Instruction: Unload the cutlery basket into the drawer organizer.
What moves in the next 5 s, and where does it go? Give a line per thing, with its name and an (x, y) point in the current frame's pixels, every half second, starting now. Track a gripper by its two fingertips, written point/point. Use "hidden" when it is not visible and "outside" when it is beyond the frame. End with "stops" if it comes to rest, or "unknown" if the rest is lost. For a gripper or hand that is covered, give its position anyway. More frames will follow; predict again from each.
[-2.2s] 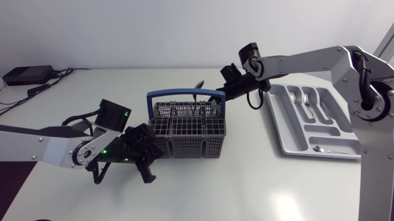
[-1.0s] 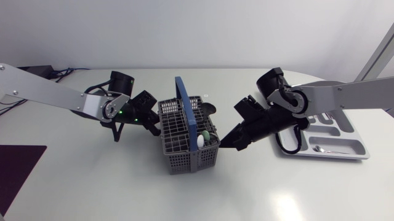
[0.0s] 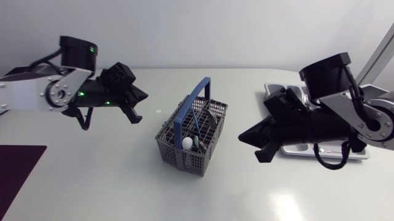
large metal spoon: (208, 128) (208, 128) (208, 128) (208, 128) hidden hidden (207, 121) (205, 111) (211, 107) (226, 109) (241, 111)
robot's left gripper: (149, 100)/(150, 101) (191, 111)/(190, 120) (211, 118)/(203, 134) (218, 110)/(207, 125) (219, 117)/(208, 131) (221, 109)/(210, 123) (213, 107)/(211, 110) (209, 99)/(208, 101) (210, 80)/(209, 83) (223, 52)/(224, 55) (228, 90)/(230, 92)
robot's right gripper: (239, 140)/(240, 139) (254, 152)/(259, 147) (262, 160)/(269, 150) (263, 162)/(271, 151) (255, 168)/(264, 152) (253, 170)/(262, 151) (238, 171)/(250, 148) (230, 168)/(245, 144) (233, 154)/(253, 127) (246, 134)/(271, 106) (247, 122)/(272, 96)

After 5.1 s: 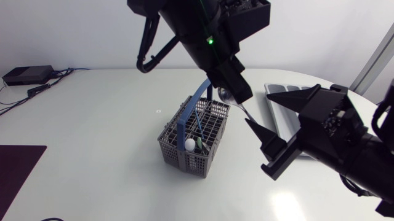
large metal spoon: (244, 112) (245, 113) (245, 113) (245, 116) (266, 116) (297, 103) (304, 94) (300, 98) (299, 103) stops
robot's left gripper: (230, 93)/(232, 95) (231, 97)/(232, 99) (232, 97)/(233, 99) (232, 98)/(233, 100) (219, 47)/(242, 68) (197, 53)/(215, 80) (197, 87)/(201, 124) (198, 99)/(197, 140) (208, 112)/(198, 154) (214, 130)/(197, 166) (215, 138)/(200, 163)
robot's right gripper: (244, 121)/(267, 97) (240, 118)/(250, 107) (242, 117)/(246, 114) (244, 117)/(245, 116) (255, 124)/(256, 123) (297, 106)/(298, 106) (297, 95)/(298, 95) (298, 100)/(299, 100) (292, 104)/(305, 106) (294, 101)/(313, 102) (282, 120)/(303, 115)

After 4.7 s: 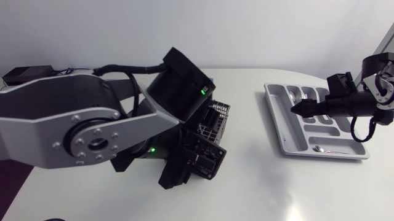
small metal spoon: hidden hidden hidden hidden hidden hidden (227, 116) (260, 120) (268, 127) (276, 132) (287, 140)
robot's left gripper: (214, 135)/(198, 167) (213, 142)/(201, 161) (207, 147)/(201, 155) (207, 145)/(204, 150) (203, 133)/(199, 138) (201, 114)/(201, 116) (215, 97)/(215, 99) (242, 110)/(242, 111) (244, 112)/(245, 114) (242, 115)/(243, 116) (231, 83)/(251, 102)
robot's right gripper: (289, 111)/(309, 110) (273, 133)/(293, 124) (269, 145)/(289, 132) (269, 146)/(289, 132) (267, 147)/(288, 130) (269, 146)/(292, 123) (265, 145)/(291, 116) (255, 134)/(279, 109) (258, 127)/(267, 118) (260, 127)/(262, 125) (261, 140)/(262, 139)

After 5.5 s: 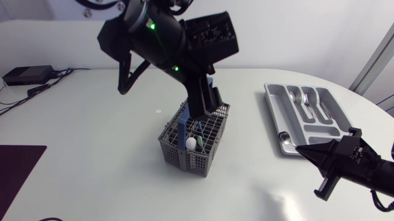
small metal spoon: (299, 148) (324, 137) (334, 139) (336, 148) stops
white plastic spoon: (191, 150) (191, 150) hidden hidden hidden hidden (191, 150) (191, 150) (191, 150) (193, 150) (206, 150)
robot's left gripper: (213, 79)/(220, 114) (209, 97)/(204, 132) (212, 112)/(199, 145) (212, 124)/(197, 153) (207, 124)/(191, 149) (207, 134)/(195, 149) (201, 141)/(196, 147) (198, 145)/(195, 148) (196, 146)/(195, 148) (193, 147)/(192, 149) (197, 144)/(196, 146)
robot's right gripper: (295, 149)/(295, 149) (321, 137)/(321, 137) (333, 141)/(333, 140) (331, 145)/(330, 135) (326, 151)/(328, 130) (314, 170)/(316, 146) (311, 174)/(313, 148) (310, 175)/(313, 149) (308, 177)/(311, 149) (306, 179)/(308, 150) (306, 181)/(309, 151)

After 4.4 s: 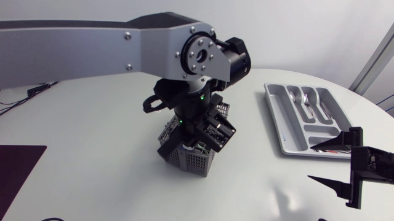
grey cutlery basket with blue handle: (194, 133) (198, 131) (200, 130) (203, 130) (203, 129) (204, 129) (205, 129) (206, 129) (206, 129) (204, 128) (200, 126)
green plastic spoon: (202, 148) (204, 147) (207, 145) (210, 144) (212, 145) (215, 145) (218, 145) (219, 145) (219, 145) (215, 144) (196, 139)
white plastic spoon: (190, 150) (206, 150) (207, 149) (210, 149) (211, 148) (212, 148) (214, 147) (214, 147) (214, 147) (209, 145) (188, 139)
thin blue utensil: hidden hidden hidden hidden hidden hidden (212, 124) (212, 124) (212, 124) (210, 122) (201, 117)
robot's left gripper: (193, 148)/(192, 149) (197, 145)/(196, 146) (196, 144)/(195, 145) (200, 143)/(198, 144) (202, 143)/(201, 144) (219, 124)/(202, 143) (210, 73)/(202, 113) (154, 123)/(158, 160) (165, 137)/(176, 165) (169, 136)/(182, 159) (155, 122)/(170, 139)
robot's right gripper: (306, 178)/(309, 149) (306, 180)/(309, 150) (304, 183)/(307, 153) (301, 187)/(304, 156) (301, 187)/(305, 156) (301, 188)/(305, 156) (286, 169)/(293, 138) (252, 124)/(266, 105) (230, 92)/(245, 87) (219, 96)/(232, 93) (224, 107)/(237, 102)

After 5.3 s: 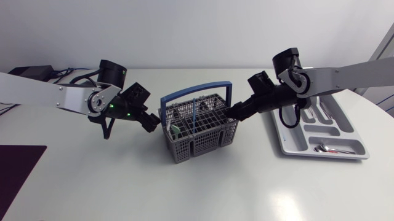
green plastic spoon: (178, 135) (176, 136) (175, 136) (175, 136) (175, 136) (175, 136) (174, 134) (173, 128) (173, 111) (172, 85) (205, 104)
robot's left gripper: (148, 112)/(163, 126) (122, 92)/(133, 114) (150, 114)/(140, 151) (171, 119)/(157, 146) (177, 123)/(162, 146) (178, 123)/(163, 145) (179, 122)/(164, 144) (180, 112)/(166, 136) (176, 96)/(163, 124) (165, 75)/(164, 78) (193, 95)/(193, 97)
robot's right gripper: (223, 118)/(237, 111) (238, 114)/(253, 104) (236, 135)/(251, 114) (230, 148)/(244, 124) (232, 154)/(246, 128) (233, 154)/(248, 128) (232, 154)/(246, 127) (218, 160)/(233, 131) (210, 163)/(226, 132) (211, 158)/(230, 126) (224, 138)/(247, 106)

